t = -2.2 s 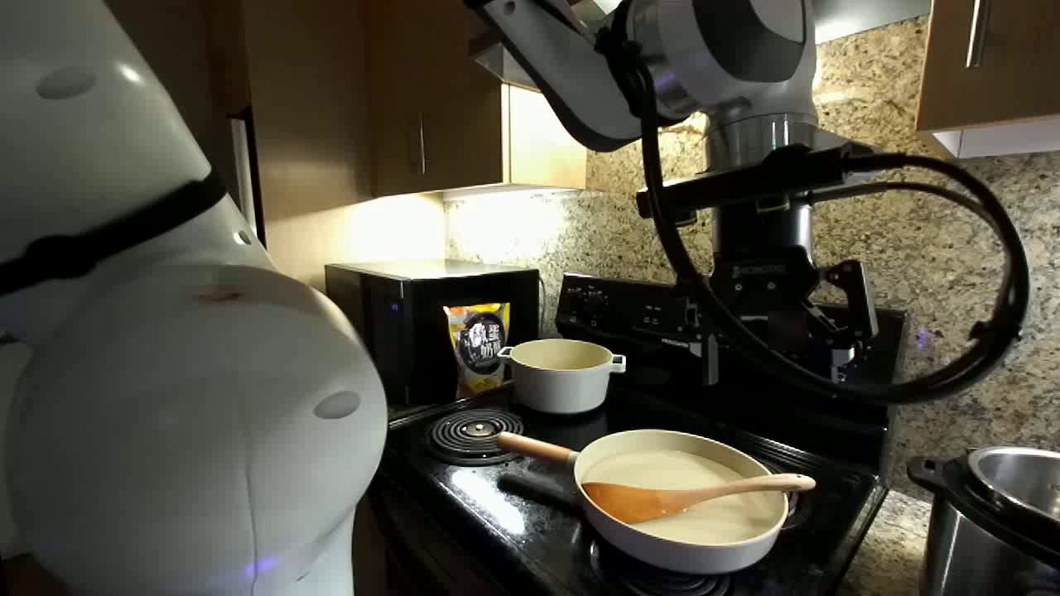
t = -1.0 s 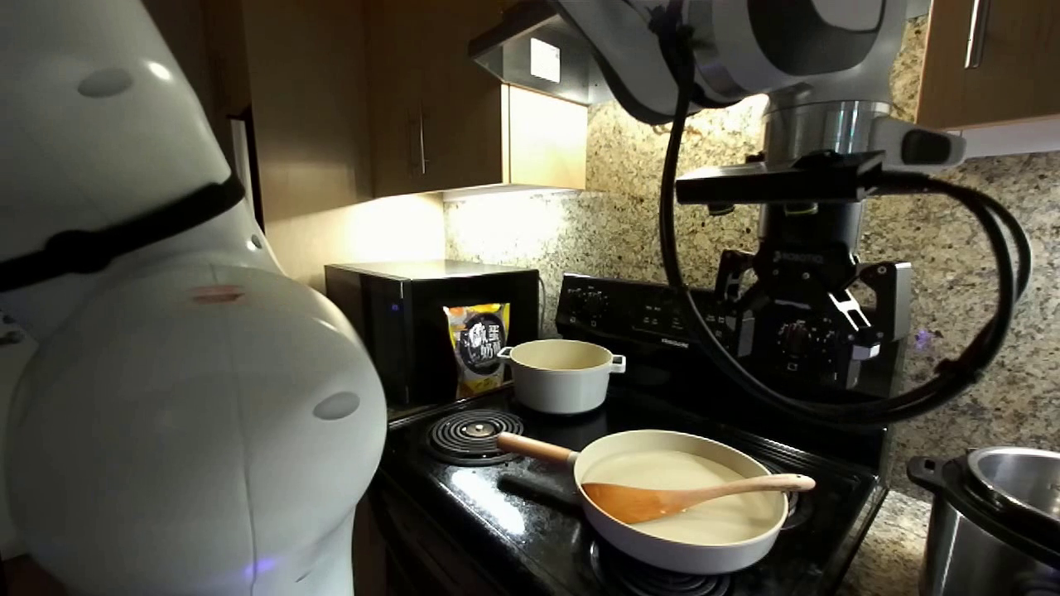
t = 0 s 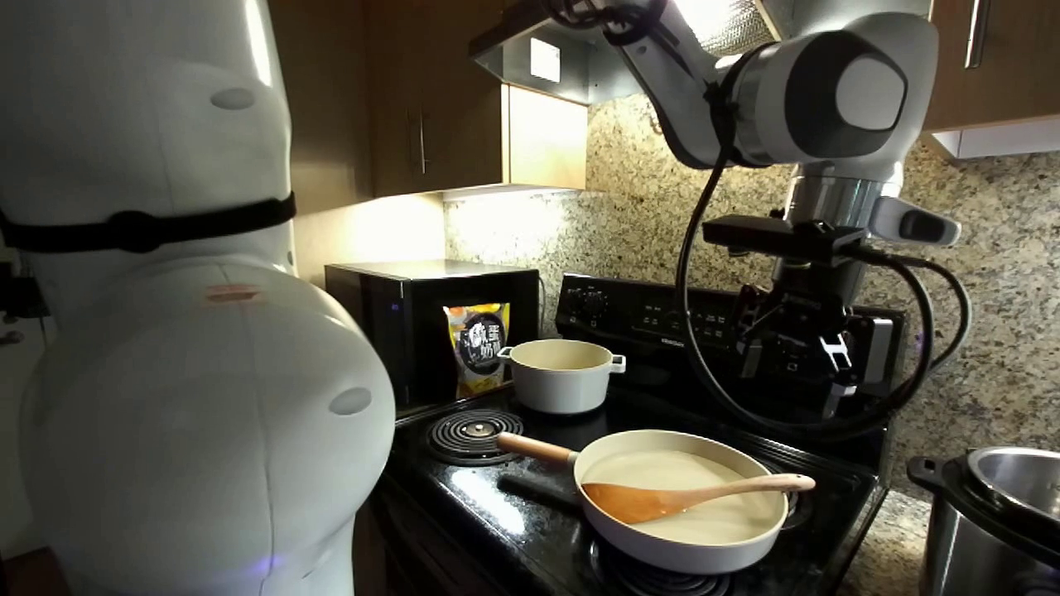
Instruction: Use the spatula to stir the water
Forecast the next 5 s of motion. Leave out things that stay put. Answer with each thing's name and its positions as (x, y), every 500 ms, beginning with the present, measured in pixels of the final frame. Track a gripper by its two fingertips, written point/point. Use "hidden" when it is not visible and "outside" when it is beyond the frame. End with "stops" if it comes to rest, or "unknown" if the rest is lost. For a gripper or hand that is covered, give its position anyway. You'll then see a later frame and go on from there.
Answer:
wooden spatula: (682, 498) (682, 498) (682, 498) (682, 498) (682, 498) (682, 498) (682, 498) (682, 498) (684, 501) (692, 503) (706, 498)
gripper: (822, 415)/(750, 379) (801, 440)/(761, 410) (817, 475)/(786, 447) (800, 480)/(772, 454) (809, 484)/(783, 456) (805, 493)/(778, 465) (806, 504)/(777, 475) (804, 498)/(786, 481) (800, 495)/(791, 487) (823, 491)/(811, 485) (831, 456)/(818, 452)

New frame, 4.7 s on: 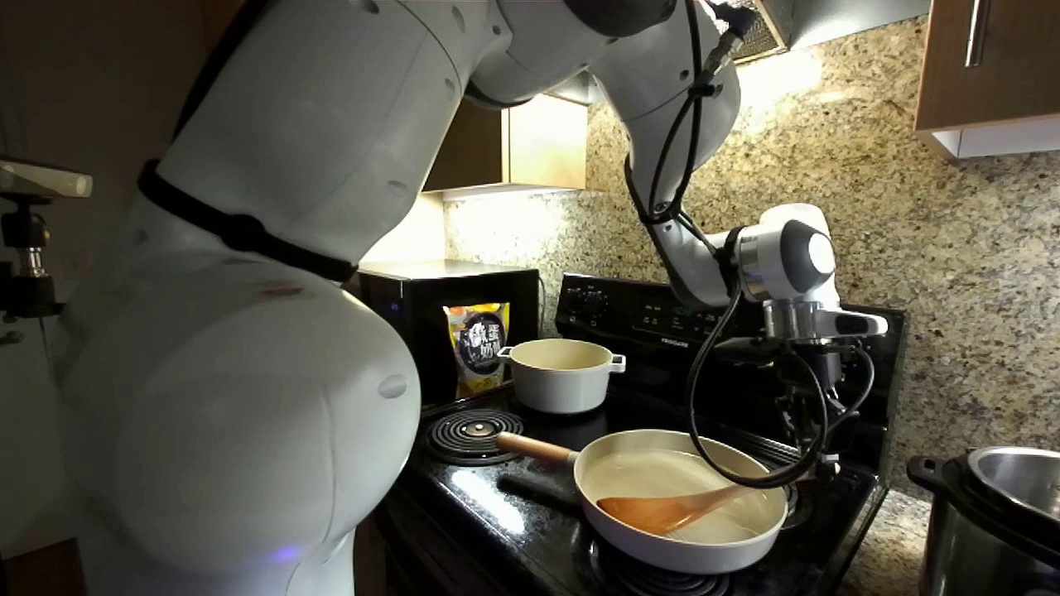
wooden spatula: (696, 503) (711, 496) (729, 477) (741, 459) (733, 453) (707, 467) (725, 470) (753, 458) (734, 455) (702, 469) (687, 480)
gripper: (828, 483)/(815, 477) (838, 444)/(824, 441) (857, 410)/(844, 407) (846, 383)/(835, 380) (831, 378)/(821, 375) (803, 404)/(793, 403) (829, 403)/(818, 401) (858, 374)/(848, 373) (831, 374)/(823, 373) (794, 396)/(784, 397) (772, 417)/(759, 418)

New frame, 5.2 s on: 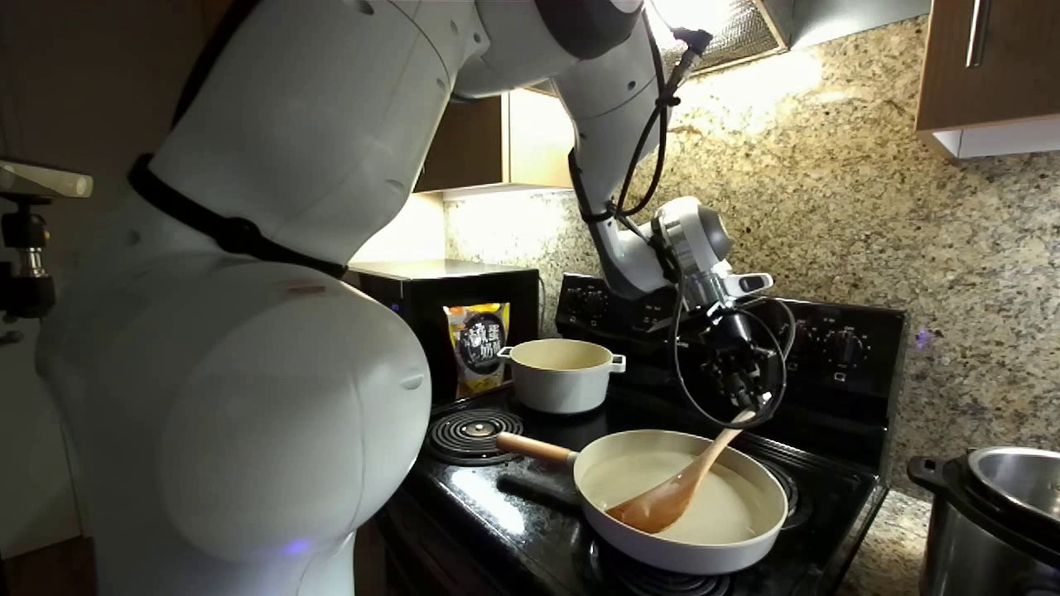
wooden spatula: (682, 483) (682, 483) (686, 485) (669, 462) (711, 445) (727, 451) (744, 457) (746, 460) (738, 457) (756, 454) (764, 459)
gripper: (767, 419)/(754, 419) (766, 418)/(753, 418) (766, 416)/(753, 417) (764, 413)/(755, 412) (811, 404)/(805, 401) (848, 408)/(844, 405) (865, 424)/(863, 420) (858, 429)/(857, 425) (825, 424)/(825, 421) (859, 407)/(861, 405) (879, 418)/(882, 416)

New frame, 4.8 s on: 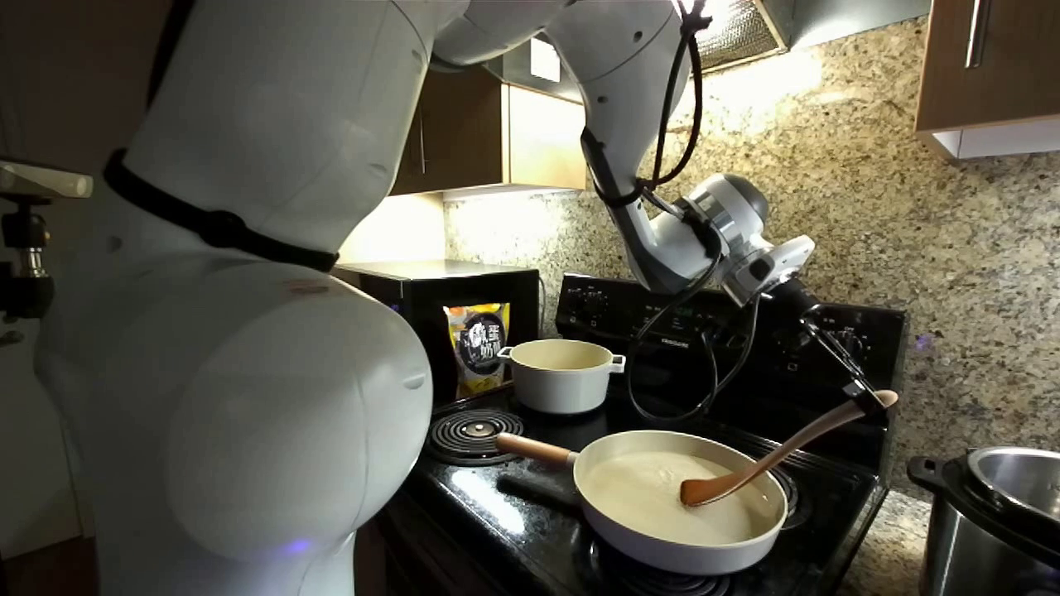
wooden spatula: (777, 455) (744, 465) (733, 456) (765, 455) (767, 465) (731, 468) (757, 466) (777, 476) (749, 483) (766, 482) (783, 480)
gripper: (880, 410)/(882, 407) (855, 431)/(858, 430) (822, 424)/(825, 422) (866, 412)/(871, 410) (874, 434)/(879, 433) (835, 446)/(840, 446) (854, 435)/(858, 434) (897, 458)/(902, 457) (861, 482)/(868, 482) (848, 470)/(853, 470) (915, 459)/(918, 459)

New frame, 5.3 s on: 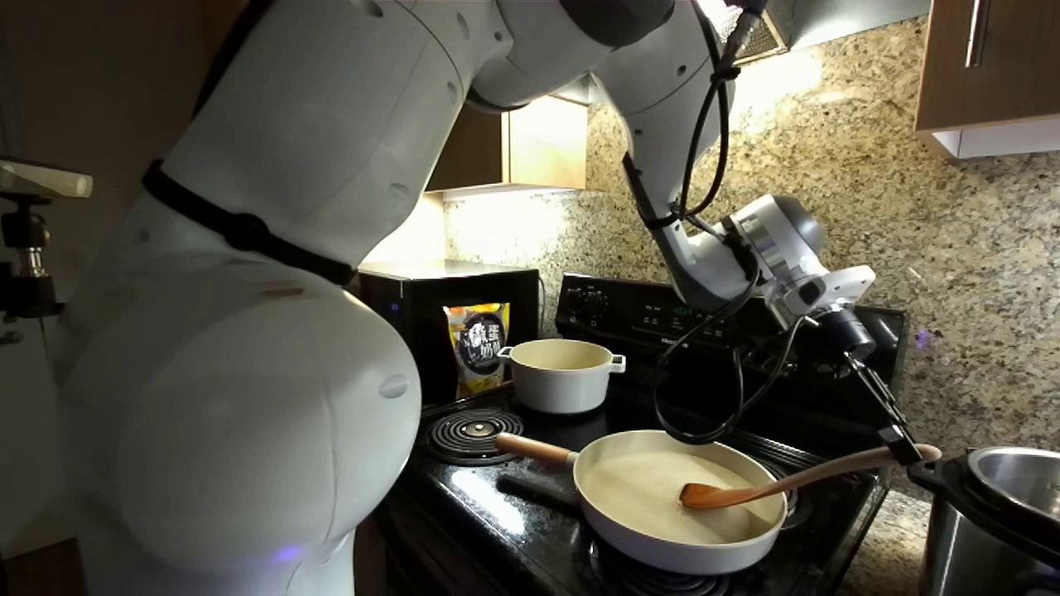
wooden spatula: (795, 478) (755, 478) (714, 477) (720, 474) (733, 462) (728, 454) (703, 463) (720, 478) (775, 487) (796, 462) (756, 450)
gripper: (917, 462)/(922, 462) (851, 453)/(857, 451) (813, 481)/(818, 479) (845, 486)/(850, 483) (866, 445)/(872, 444) (826, 430)/(831, 430) (797, 439)/(800, 440) (829, 465)/(833, 467) (898, 466)/(903, 467) (907, 426)/(915, 426) (857, 420)/(863, 419)

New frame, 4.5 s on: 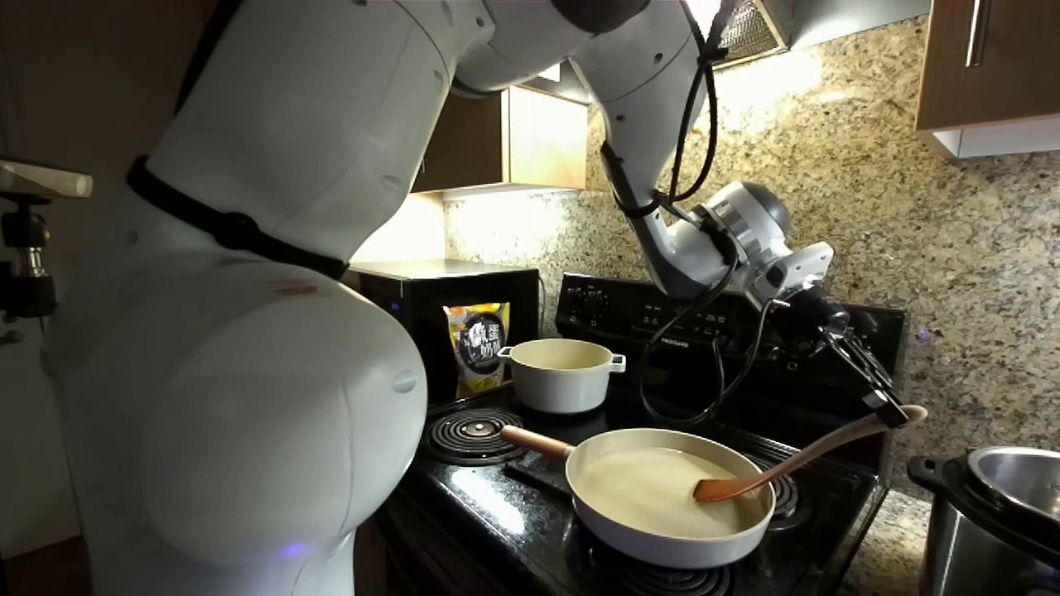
wooden spatula: (797, 460) (753, 449) (728, 460) (736, 476) (771, 476) (765, 456) (733, 447) (714, 461) (730, 472) (763, 473) (774, 441)
gripper: (905, 424)/(912, 423) (853, 420)/(859, 420) (821, 436)/(825, 436) (844, 457)/(848, 457) (888, 452)/(895, 452) (875, 413)/(884, 413) (822, 416)/(828, 416) (814, 436)/(817, 436) (836, 460)/(839, 460) (879, 434)/(883, 434) (881, 391)/(885, 391)

